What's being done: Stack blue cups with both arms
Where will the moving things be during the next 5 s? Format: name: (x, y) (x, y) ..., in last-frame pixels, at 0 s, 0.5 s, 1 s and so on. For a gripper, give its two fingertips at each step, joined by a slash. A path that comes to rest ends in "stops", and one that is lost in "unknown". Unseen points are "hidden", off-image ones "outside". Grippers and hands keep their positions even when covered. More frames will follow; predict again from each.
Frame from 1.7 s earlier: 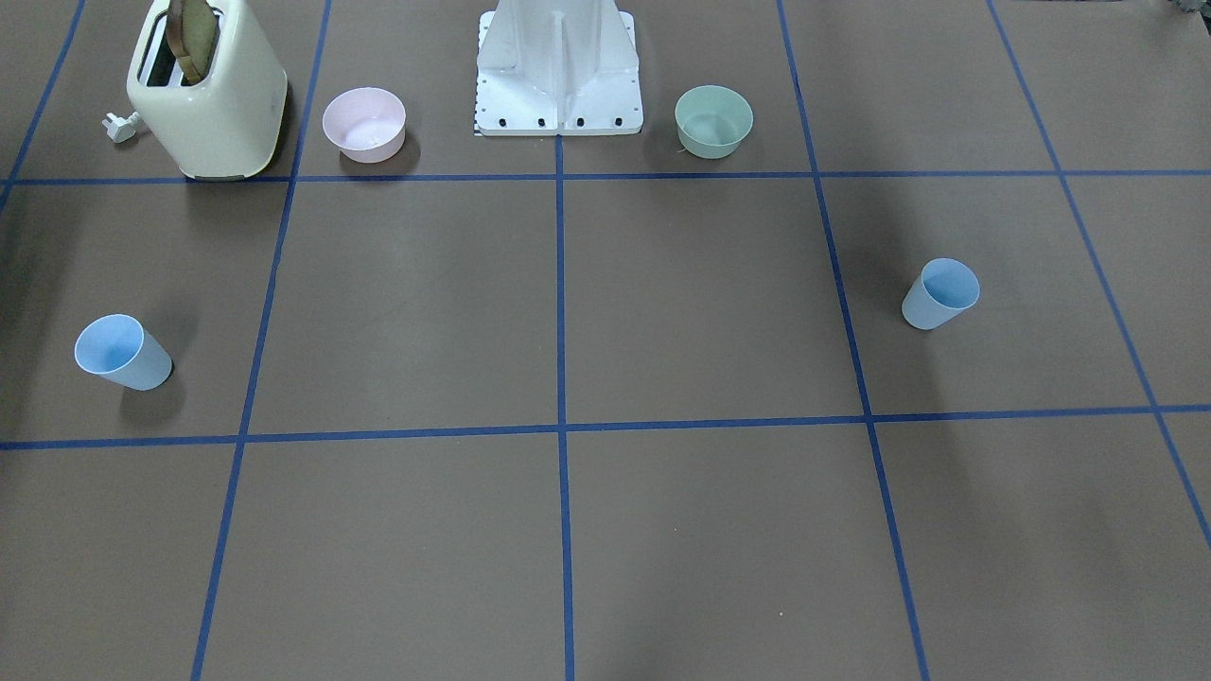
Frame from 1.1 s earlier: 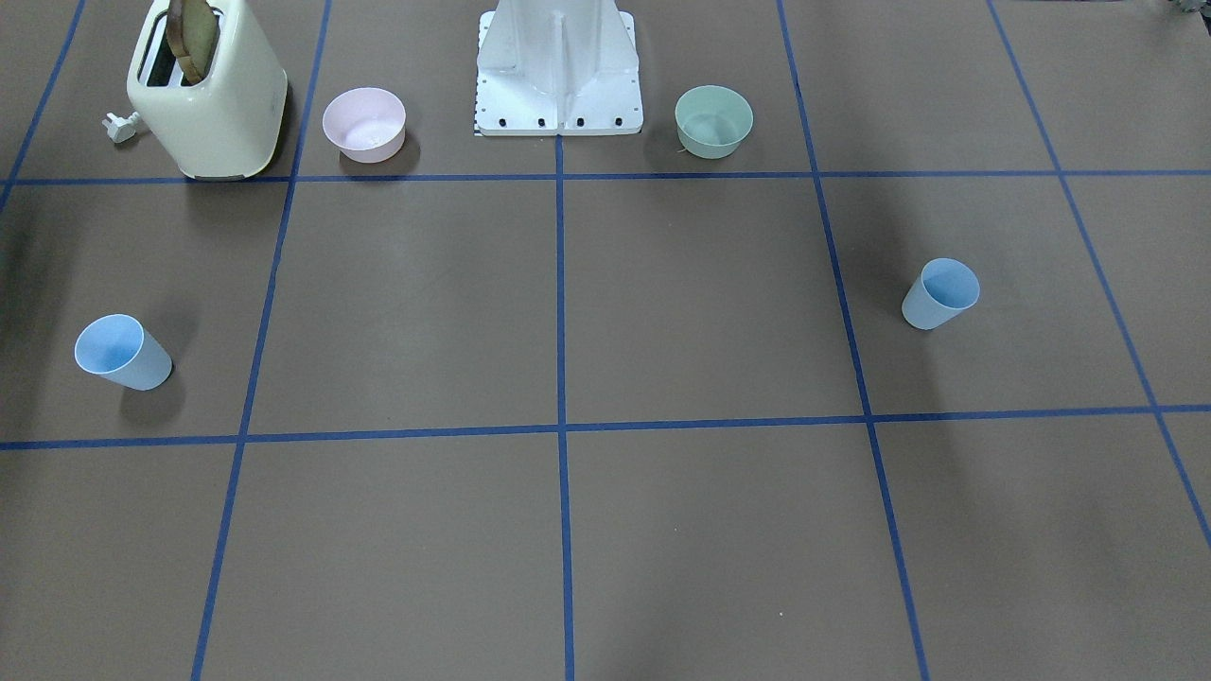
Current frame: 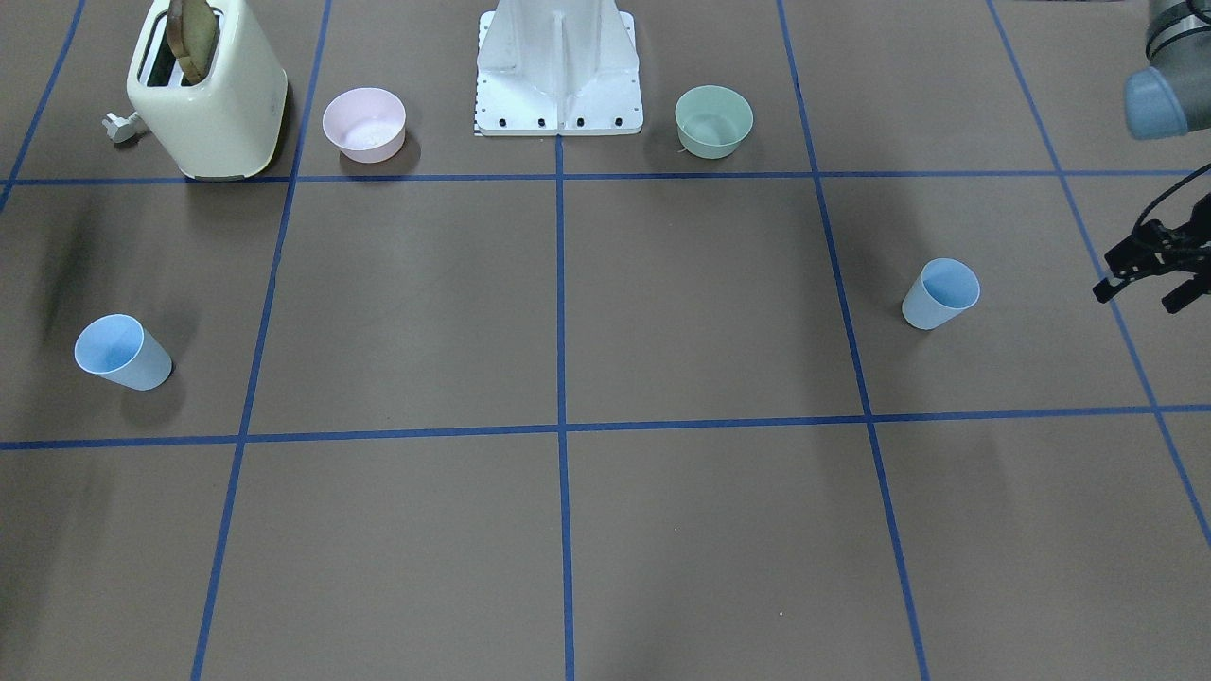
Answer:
light blue cup: (939, 295) (939, 295) (939, 295) (939, 295) (939, 295) (931, 292) (919, 287) (895, 281) (787, 276) (678, 271) (628, 265)
robot's left gripper: (1164, 310)/(1099, 299) (1064, 293)/(1004, 282) (1015, 286)/(956, 273) (1001, 284)/(943, 271) (998, 289)/(942, 277) (979, 292)/(949, 286) (954, 287)/(952, 287) (897, 295)/(896, 295) (794, 293)/(792, 292) (696, 275)/(694, 275) (636, 256)/(634, 256)
robot's right gripper: outside (9, 349)/outside (14, 348)/outside (14, 348)/outside (14, 348)/outside (15, 349)/outside (15, 349)/outside (40, 350)/outside (74, 353)/(2, 363) (85, 355)/(13, 365) (96, 351)/(25, 361)

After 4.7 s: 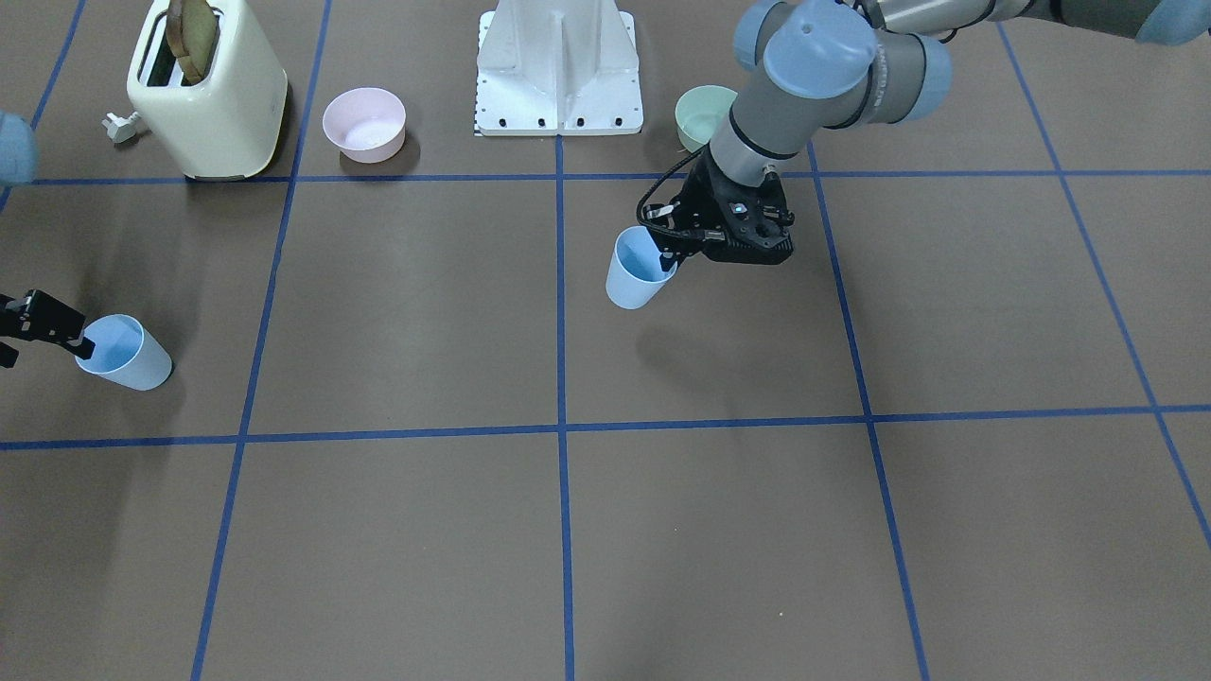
light blue cup: (640, 269) (621, 264) (603, 259) (585, 254) (576, 265) (568, 276) (566, 281) stops
light blue cup: (123, 352) (123, 352) (123, 352) (123, 352) (122, 359) (121, 365) (123, 368) (125, 369) (148, 360) (304, 332) (414, 307)
robot's left gripper: (669, 267)/(668, 267) (626, 252)/(624, 252) (616, 251)/(614, 251) (612, 251)/(610, 251) (600, 262)/(598, 262) (597, 277)/(595, 277) (596, 279)/(594, 279) (598, 277)/(586, 277) (633, 257)/(573, 252) (834, 300)/(761, 281) (1052, 340)/(976, 314)
robot's right gripper: (88, 354)/(17, 364) (102, 350)/(31, 360) (112, 350)/(43, 360) (96, 357)/(83, 359) (97, 358)/(94, 359) (84, 371)/(82, 371) (88, 370)/(86, 370) (89, 371)/(86, 371) (99, 361)/(97, 362) (269, 329)/(267, 329) (416, 292)/(414, 292)

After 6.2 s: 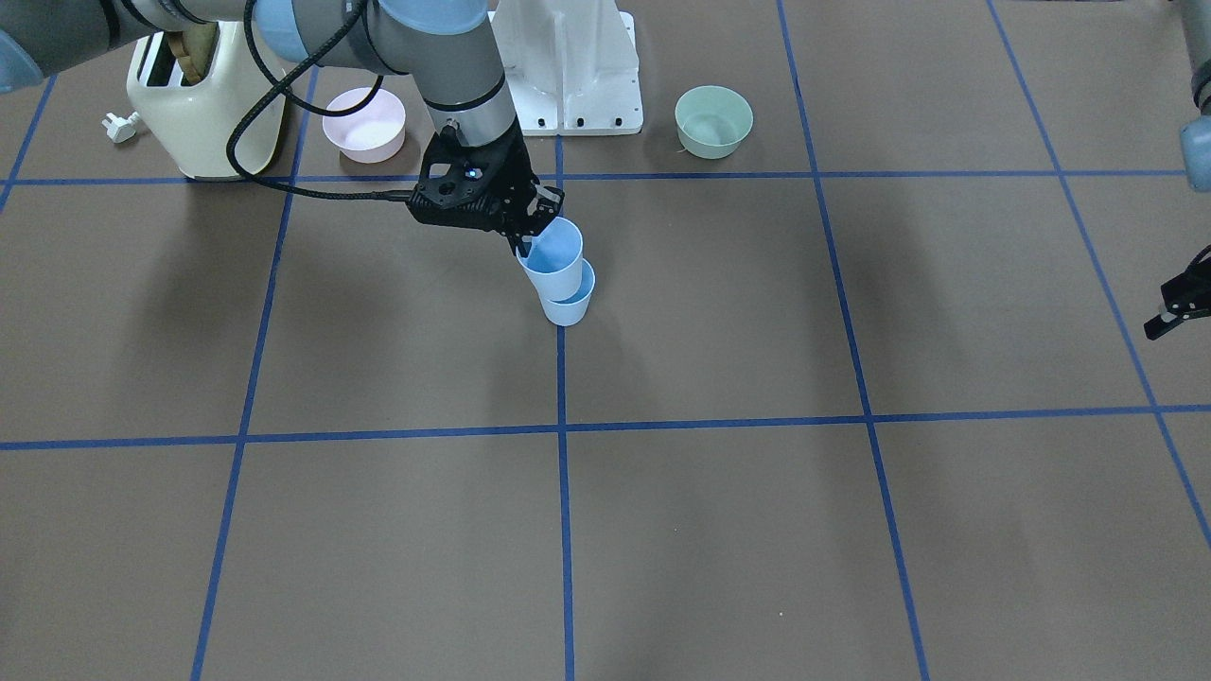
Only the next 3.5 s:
robot's left gripper: outside/(1149, 336) outside/(1149, 335) outside/(1149, 335) outside/(1149, 335) outside/(1152, 334) outside/(1180, 328) outside outside
robot's right gripper: (522, 245)/(520, 245) (528, 239)/(526, 239) (532, 242)/(530, 242) (543, 247)/(520, 247) (483, 281)/(412, 282) (151, 349)/(58, 359) outside outside

